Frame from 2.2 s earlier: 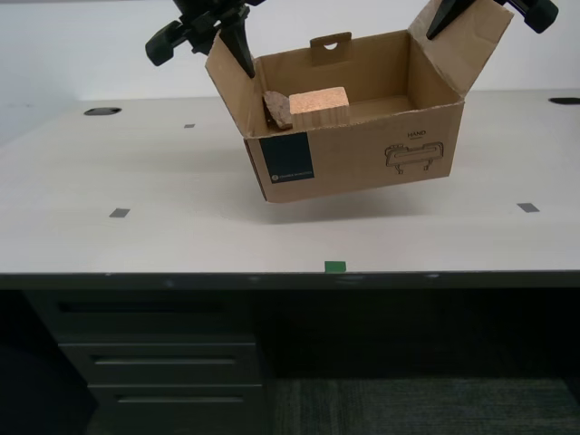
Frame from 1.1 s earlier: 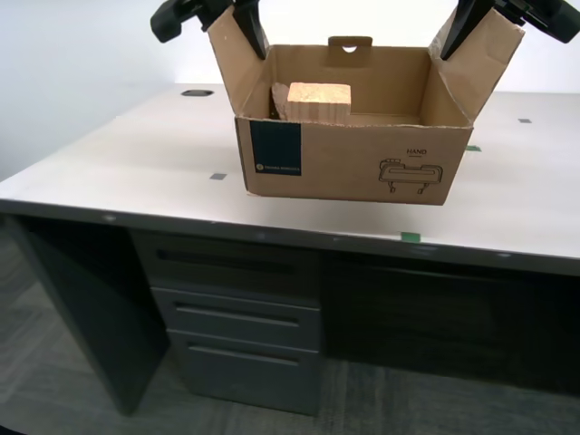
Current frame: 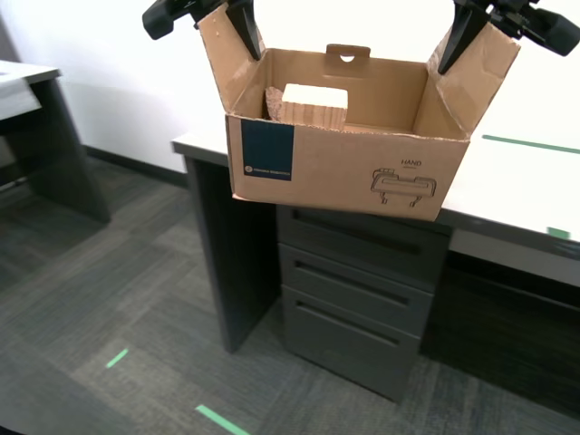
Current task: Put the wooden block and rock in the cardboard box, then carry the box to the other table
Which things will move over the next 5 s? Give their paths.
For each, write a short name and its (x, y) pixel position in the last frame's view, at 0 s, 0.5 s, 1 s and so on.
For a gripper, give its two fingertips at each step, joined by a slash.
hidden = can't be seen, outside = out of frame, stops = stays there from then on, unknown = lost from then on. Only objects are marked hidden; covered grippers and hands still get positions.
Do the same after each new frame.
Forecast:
open cardboard box: (344, 128) (341, 135) (348, 123) (340, 122) (337, 120) (346, 115) (352, 109) stops
wooden block: (311, 130) (313, 137) (318, 132) (302, 135) (296, 136) (310, 132) (322, 127) (321, 126) (319, 127) stops
reddish-brown rock: (277, 107) (278, 106) (279, 102) (274, 107) (272, 107) (278, 98) (284, 90) stops
left gripper: (254, 61)/(257, 59) (257, 59)/(261, 57) (255, 60)/(258, 58) (244, 68)/(248, 66) (240, 71)/(244, 69) (250, 63)/(253, 61) (259, 55)/(262, 53) stops
right gripper: (440, 73)/(444, 74) (439, 89)/(442, 91) (440, 63)/(443, 65) (430, 54)/(434, 56) (426, 47)/(430, 49) (432, 43)/(436, 45) (437, 42)/(441, 44) stops

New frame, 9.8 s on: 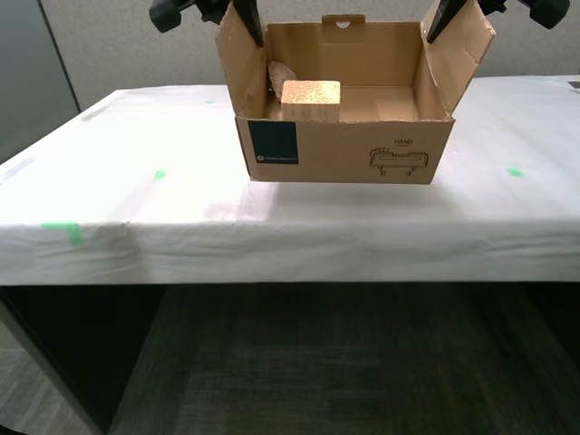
open cardboard box: (344, 102) (344, 102) (344, 103) (344, 109) (344, 127) (344, 146) (346, 163) (343, 166) (343, 165) (344, 170) (346, 174)
wooden block: (311, 121) (311, 121) (311, 123) (312, 128) (314, 146) (316, 163) (321, 180) stops
reddish-brown rock: (283, 82) (281, 81) (280, 83) (278, 91) (277, 109) (276, 128) (278, 147) (278, 149) (279, 147) (282, 154) (286, 162)
left gripper: (257, 48)/(261, 46) (257, 47)/(261, 46) (255, 50)/(259, 48) (254, 57)/(257, 55) (253, 77)/(256, 75) (252, 97)/(255, 96) (252, 120)/(256, 118) (255, 123)/(258, 121) (256, 122)/(259, 120) (249, 122)/(270, 115) (241, 123)/(282, 111)
right gripper: (429, 41)/(432, 43) (428, 40)/(431, 42) (428, 41)/(431, 43) (426, 44)/(430, 46) (424, 63)/(427, 65) (421, 81)/(425, 83) (418, 95)/(422, 97) (414, 106)/(418, 108) (414, 107)/(418, 109) (406, 102)/(428, 106) (397, 96)/(438, 102)

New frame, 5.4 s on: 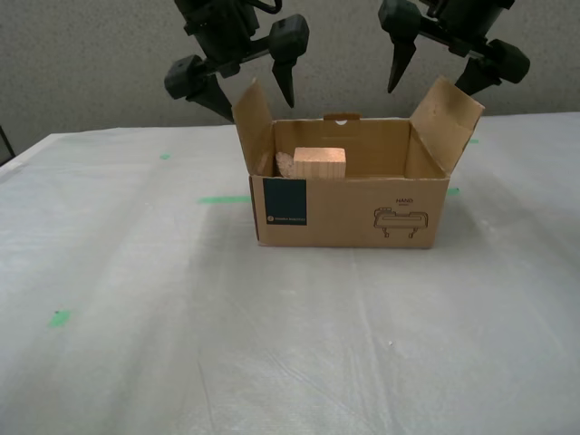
left gripper: (235, 123)/(292, 107) (218, 47)/(277, 27) outside outside (5, 0)/(75, 4) (87, 31)/(157, 12) (105, 41)/(176, 17) stops
right gripper: (390, 92)/(448, 100) (408, 25)/(467, 46) outside outside outside outside (556, 12)/(578, 36) (555, 22)/(578, 46) (554, 31)/(578, 55) stops

